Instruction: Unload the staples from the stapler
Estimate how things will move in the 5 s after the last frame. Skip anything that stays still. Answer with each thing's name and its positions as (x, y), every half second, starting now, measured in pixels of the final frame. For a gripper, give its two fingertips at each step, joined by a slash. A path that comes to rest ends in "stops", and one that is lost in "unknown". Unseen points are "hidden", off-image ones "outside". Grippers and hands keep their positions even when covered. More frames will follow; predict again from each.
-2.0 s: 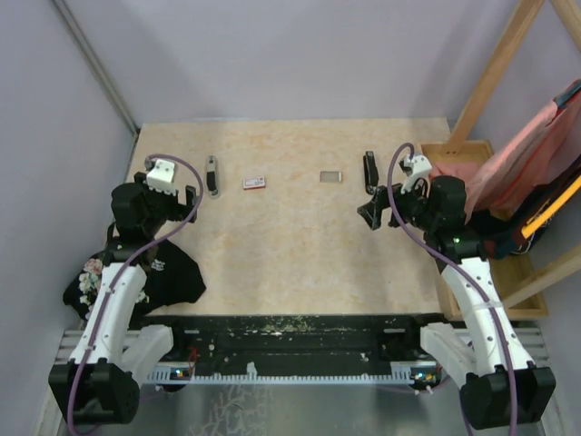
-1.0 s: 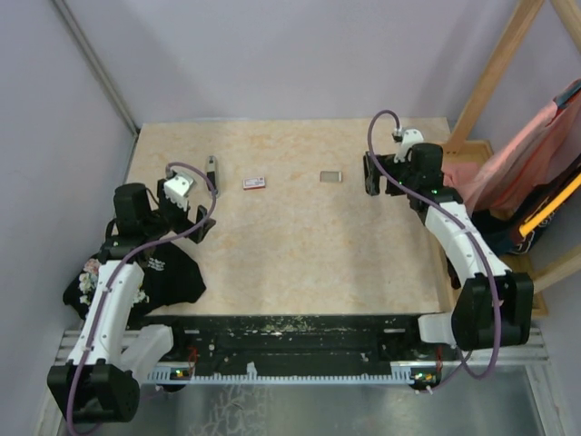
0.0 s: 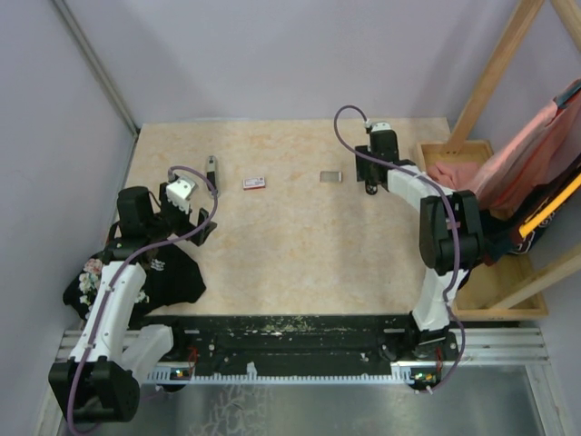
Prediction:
black stapler: (370, 173) (370, 173) (370, 173) (370, 172) (356, 174) (322, 193) (304, 221) (299, 231) (298, 238) stops
robot's left gripper: (191, 206)/(215, 223) (190, 206)/(215, 223) (190, 206)/(215, 223) (190, 206)/(215, 223) (190, 206)/(215, 223) (191, 205)/(216, 223) (204, 208)/(223, 231) (221, 210)/(232, 238) (235, 216)/(240, 248) (247, 226)/(248, 257) (263, 220)/(262, 250)
robot's right gripper: (363, 173)/(383, 171) (364, 172)/(381, 170) (365, 179)/(377, 177) (368, 179)/(376, 178) (364, 170)/(372, 167) (319, 203)/(324, 197) (306, 226)/(309, 218) (303, 237)/(306, 229) (301, 242)/(304, 234) (299, 246)/(304, 231) (305, 231)/(318, 202)

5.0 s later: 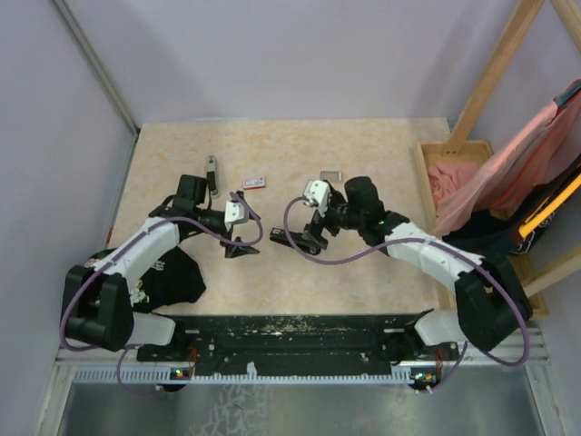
black stapler: (295, 241) (295, 241) (295, 241) (295, 241) (294, 242) (294, 241) (295, 228) (294, 219) (290, 223) (290, 225) (291, 228)
robot's left gripper: (261, 221)/(260, 251) (291, 217)/(287, 245) (310, 226)/(306, 249) (313, 235)/(310, 253) (313, 238)/(311, 252) (313, 240)/(312, 249) (310, 216)/(312, 225) (301, 207)/(304, 215) (299, 210)/(303, 218) stops
robot's right gripper: (303, 235)/(315, 205) (326, 223)/(343, 197) (338, 220)/(359, 197) (341, 219)/(361, 196) (341, 220)/(361, 198) (341, 220)/(361, 198) (335, 210)/(356, 194) (323, 198)/(334, 194) (318, 203)/(325, 203) (313, 209)/(320, 209) (309, 219)/(314, 219)

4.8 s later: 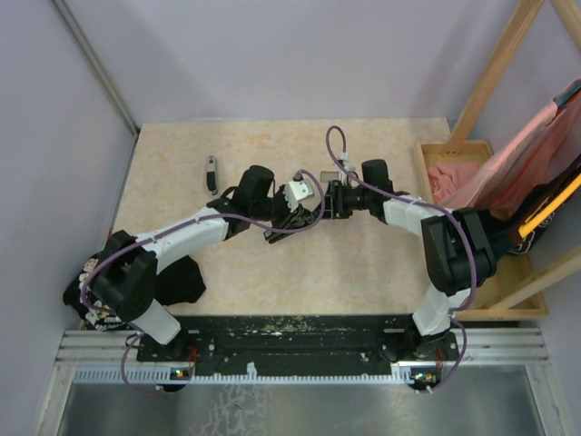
robot's right gripper: (310, 217)/(316, 216) (309, 219)/(310, 220) (309, 223)/(309, 223) (309, 225)/(310, 225) (314, 227)/(315, 227) (320, 227)/(324, 228) (320, 224)/(327, 225) (314, 220)/(321, 223) (312, 221)/(318, 225) (309, 224)/(314, 229) (305, 226)/(310, 232)

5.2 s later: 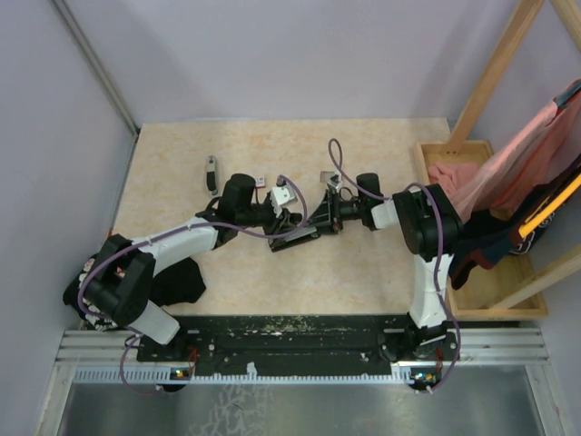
black stapler: (293, 233) (290, 235) (287, 235) (288, 234) (288, 233) (288, 232) (284, 229) (281, 229) (279, 232) (279, 232) (278, 226)
grey staple strip: (305, 232) (302, 234) (300, 233) (302, 231) (304, 229) (305, 227) (306, 225) (307, 224) (307, 225) (306, 224) (305, 217)
robot's left gripper: (295, 220)/(298, 227) (295, 220)/(298, 228) (295, 221)/(298, 228) (287, 217)/(290, 225) (270, 219)/(274, 227) (254, 223)/(258, 232) (247, 225)/(251, 234) (240, 228)/(244, 236) (235, 228)/(243, 246) (236, 226)/(247, 250) (245, 211)/(257, 237)
robot's right gripper: (303, 225)/(307, 231) (299, 230)/(303, 236) (297, 230)/(299, 233) (300, 231)/(301, 232) (308, 226)/(309, 227) (310, 226)/(311, 227) (312, 223)/(313, 224) (313, 222)/(315, 223) (314, 223)/(315, 224) (313, 222)/(315, 224) (312, 214)/(313, 215)

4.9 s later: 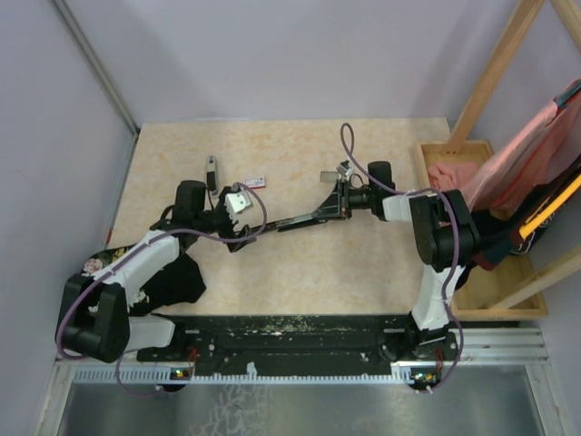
robot's left gripper: (243, 213)/(255, 238) (258, 202)/(267, 226) (273, 210)/(277, 229) (284, 224)/(285, 236) (288, 239)/(287, 247) (288, 244)/(287, 251) (288, 250)/(287, 253) (288, 249)/(288, 252) (287, 248)/(287, 251) (283, 246)/(285, 249) (277, 236)/(281, 242)
robot's right gripper: (312, 215)/(313, 216) (312, 209)/(312, 210) (311, 215)/(311, 215) (311, 217)/(311, 217) (312, 220)/(312, 220) (311, 221)/(311, 221) (311, 222)/(311, 221) (311, 222)/(312, 220) (315, 218)/(319, 215) (322, 207)/(327, 204) (329, 200)/(338, 198)

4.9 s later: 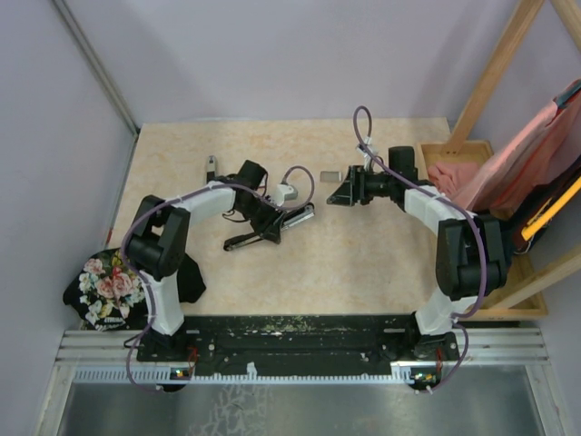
black stapler: (270, 228) (273, 232) (282, 239) (281, 236) (281, 235) (274, 227) (269, 221) (266, 219) (265, 226) (266, 230) (272, 242)
grey staple strip: (301, 218) hidden hidden hidden hidden (317, 243) (317, 243) (317, 243) (317, 243) hidden hidden
robot's left gripper: (277, 236)/(281, 242) (277, 233)/(281, 242) (279, 227)/(282, 236) (276, 225)/(279, 234) (278, 227)/(280, 236) (273, 214)/(278, 223) (273, 219)/(278, 227) (273, 221)/(277, 227) (274, 231)/(276, 236) (275, 241)/(276, 244) (282, 252)/(282, 255)
robot's right gripper: (328, 200)/(337, 199) (333, 196)/(345, 196) (337, 194)/(349, 194) (337, 194)/(349, 194) (338, 193)/(349, 193) (336, 192)/(347, 192) (327, 200)/(337, 196) (321, 208)/(330, 194) (312, 220)/(318, 194) (305, 238)/(302, 208) (297, 251)/(290, 222)

